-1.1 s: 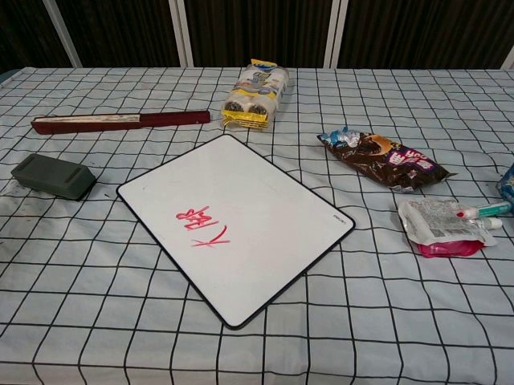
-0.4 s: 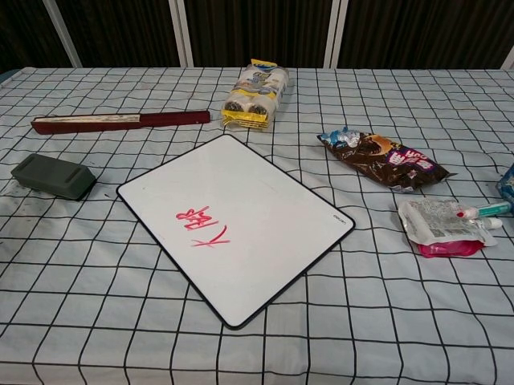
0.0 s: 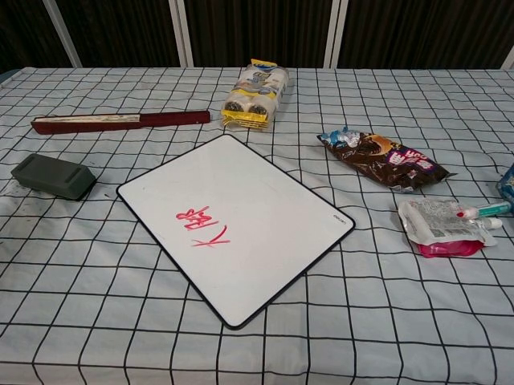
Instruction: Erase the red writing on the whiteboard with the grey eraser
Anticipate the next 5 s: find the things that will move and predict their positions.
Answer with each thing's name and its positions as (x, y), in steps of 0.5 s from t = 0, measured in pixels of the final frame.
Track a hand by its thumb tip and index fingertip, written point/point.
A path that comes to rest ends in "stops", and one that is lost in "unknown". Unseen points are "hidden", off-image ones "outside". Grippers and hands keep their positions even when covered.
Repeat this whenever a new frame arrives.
grey eraser: (54, 176) (54, 176) (54, 176) (54, 176) (54, 176) (54, 176) (54, 176) (53, 177) (54, 173) (78, 145) (131, 135)
left robot hand: outside outside outside (0, 154)/(38, 111) (26, 186)/(72, 141) (38, 188)/(65, 152) (34, 189)/(58, 156) (35, 188)/(52, 160) (37, 184)/(53, 157) (62, 155)/(77, 128) (114, 145)/(128, 117)

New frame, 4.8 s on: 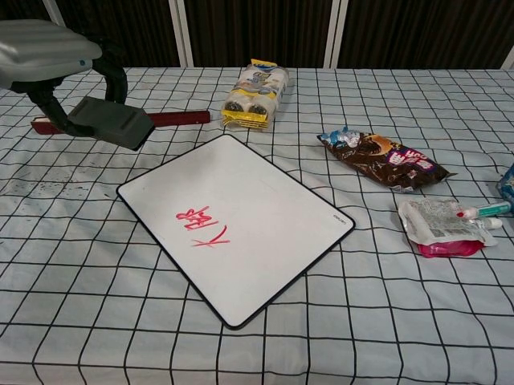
grey eraser: (110, 123) (161, 154) (185, 175) (193, 193) (200, 212) (206, 232) (208, 237) (194, 201) (142, 164) (71, 150) (44, 165)
left robot hand: (92, 132)/(109, 103) (146, 163)/(157, 136) (169, 184)/(178, 155) (176, 202)/(186, 174) (181, 223)/(194, 191) (185, 243)/(202, 209) (187, 248)/(206, 214) (177, 214)/(191, 182) (127, 179)/(140, 146) (55, 164)/(70, 133) (26, 180)/(47, 146)

